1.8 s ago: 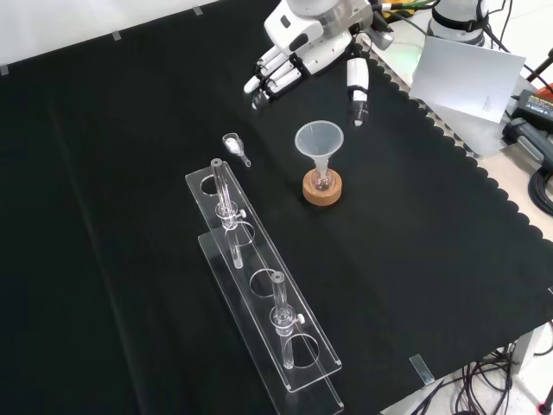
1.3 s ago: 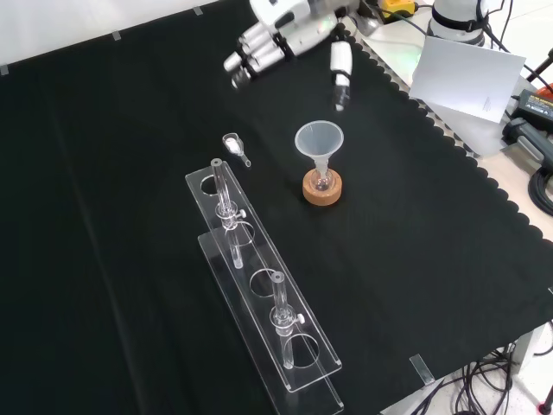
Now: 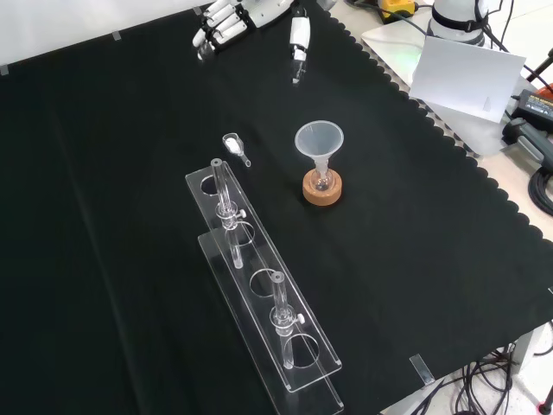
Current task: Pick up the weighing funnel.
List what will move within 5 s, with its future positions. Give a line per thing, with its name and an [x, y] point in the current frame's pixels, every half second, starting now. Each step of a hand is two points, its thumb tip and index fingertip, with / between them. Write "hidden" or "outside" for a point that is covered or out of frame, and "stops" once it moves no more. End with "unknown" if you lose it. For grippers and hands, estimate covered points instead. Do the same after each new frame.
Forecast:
white five-fingered robot hand: [296, 81]/[202, 57] [298, 84]/[208, 68] [293, 91]/[210, 82] [284, 101]/[208, 97] [274, 112]/[206, 112] [272, 120]/[210, 123] [274, 126]/[216, 131] [272, 131]/[216, 135] [269, 132]/[214, 137] [265, 133]/[212, 139] [262, 134]/[208, 140]

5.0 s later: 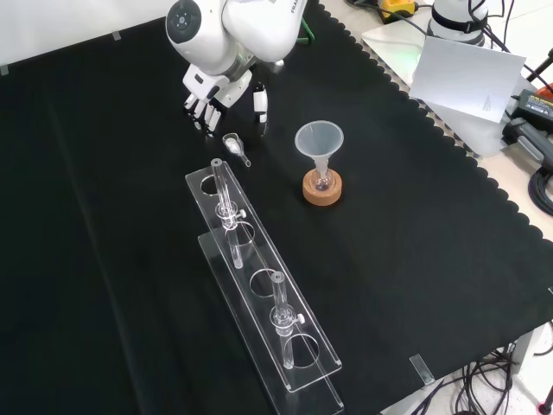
white five-fingered robot hand: [262, 134]/[208, 140] [261, 136]/[208, 143] [259, 139]/[206, 146] [257, 142]/[206, 150] [255, 144]/[206, 151] [254, 144]/[207, 152] [252, 144]/[208, 152] [251, 145]/[210, 152] [249, 147]/[212, 153] stops

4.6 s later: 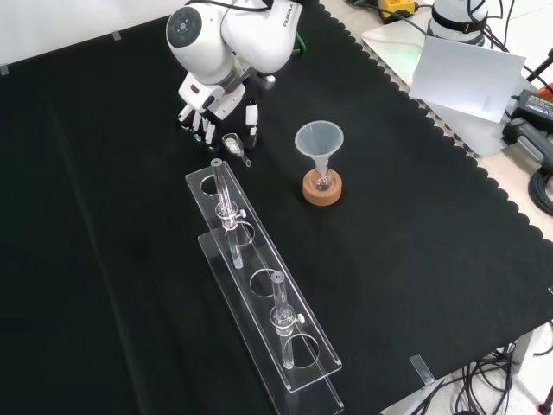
small glass weighing funnel with white powder: [235, 147] [234, 148] [234, 148] [233, 144] [235, 144] [234, 140] [233, 139] [233, 140] [233, 139] stops
white five-fingered robot hand: [248, 146]/[213, 152] [248, 150]/[217, 153] [247, 150]/[219, 151] [247, 145]/[220, 145] [249, 147]/[222, 146] [248, 143]/[221, 143] [247, 142]/[220, 142] [246, 141]/[220, 142] [247, 140]/[220, 140] [247, 138]/[220, 138] [248, 136]/[219, 135]

